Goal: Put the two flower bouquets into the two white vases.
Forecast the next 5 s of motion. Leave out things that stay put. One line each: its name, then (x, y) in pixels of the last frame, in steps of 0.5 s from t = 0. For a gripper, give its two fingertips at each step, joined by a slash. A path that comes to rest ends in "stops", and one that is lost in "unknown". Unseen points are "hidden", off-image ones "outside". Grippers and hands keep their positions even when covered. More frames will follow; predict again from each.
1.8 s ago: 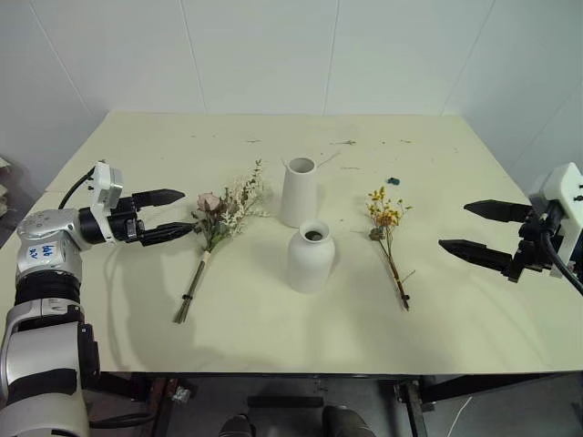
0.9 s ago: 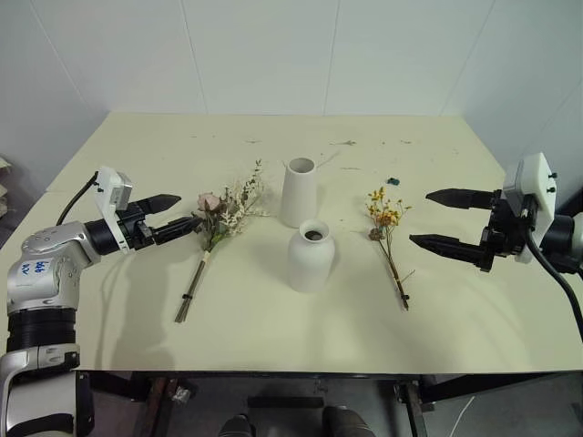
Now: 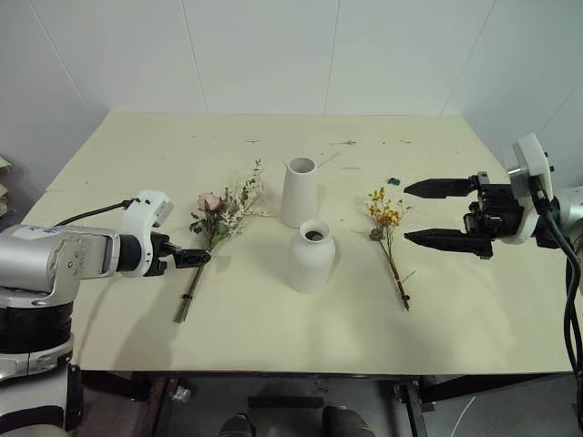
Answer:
pink rose bouquet: (221, 228) (221, 228) (222, 228) (223, 225) (224, 222) (224, 220) (224, 220) (224, 220) (225, 184) (234, 121) (256, 76)
left gripper: (182, 248)/(211, 258) (198, 248)/(221, 260) (201, 253)/(210, 260) (201, 240)/(208, 247) (200, 228)/(207, 234) (200, 217)/(206, 222) (199, 234)/(215, 245) (210, 242)/(229, 257) (212, 218)/(222, 226) (227, 175)/(232, 177) (260, 128)/(266, 129)
right gripper: (404, 189)/(404, 235) (398, 192)/(397, 237) (398, 195)/(395, 239) (402, 193)/(396, 236) (405, 191)/(397, 233) (407, 191)/(398, 232) (403, 193)/(394, 234) (404, 193)/(394, 234) (408, 191)/(396, 231) (413, 192)/(398, 231) (417, 191)/(400, 231)

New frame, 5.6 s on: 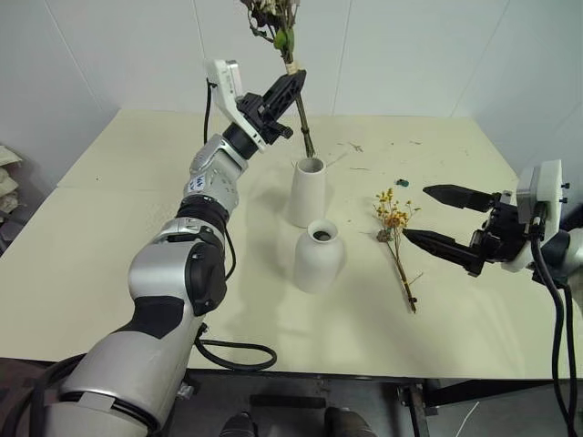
pink rose bouquet: (283, 23) (303, 38) (310, 45) (305, 44) (303, 44) (316, 61) (326, 93) (328, 101) (328, 102) (326, 102) (322, 102)
left gripper: (299, 72)/(306, 72) (312, 89)/(320, 90) (316, 95)/(324, 96) (310, 95)/(318, 96) (309, 95)/(316, 96) (315, 116)/(322, 117) (310, 133)/(329, 139) (306, 134)/(332, 147) (288, 137)/(314, 156) (258, 140)/(277, 167) (236, 151)/(246, 185)
right gripper: (423, 189)/(402, 230) (419, 166)/(398, 207) (422, 151)/(403, 194) (424, 155)/(405, 198) (442, 140)/(418, 179) (448, 137)/(422, 171) (446, 138)/(420, 172) (445, 139)/(419, 173) (443, 162)/(416, 194) (434, 197)/(407, 222) (420, 220)/(396, 237)

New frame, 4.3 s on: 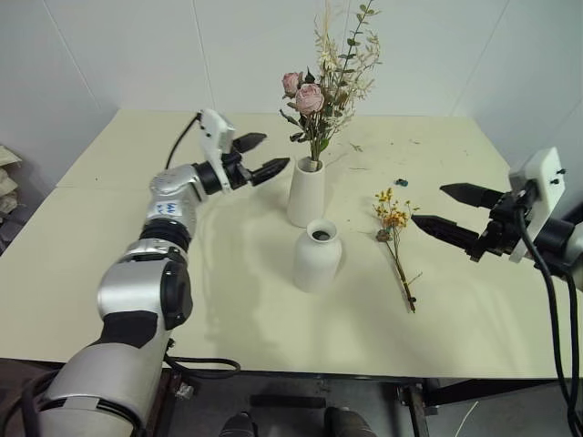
pink rose bouquet: (328, 102) (324, 102) (319, 101) (316, 101) (316, 101) (316, 101) (316, 101) (315, 101) (311, 101) stops
yellow flower bouquet: (396, 241) (393, 240) (390, 239) (388, 239) (389, 239) (397, 210) (418, 139) (409, 88) (350, 98) (305, 117) (307, 157)
left gripper: (267, 136)/(290, 159) (245, 146)/(259, 178) (223, 157)/(228, 196) (202, 169)/(200, 214) (197, 176)/(195, 220) (196, 179)/(193, 222) (200, 177)/(198, 220) (200, 173)/(197, 214) (196, 170)/(195, 211) stops
right gripper: (439, 188)/(411, 217) (425, 211)/(400, 231) (412, 234)/(390, 245) (400, 254)/(382, 257) (391, 264)/(381, 268) (392, 248)/(386, 252) (406, 194)/(400, 196) (394, 155)/(386, 157) (343, 168)/(334, 171) (304, 185)/(295, 188) (306, 199)/(296, 207)

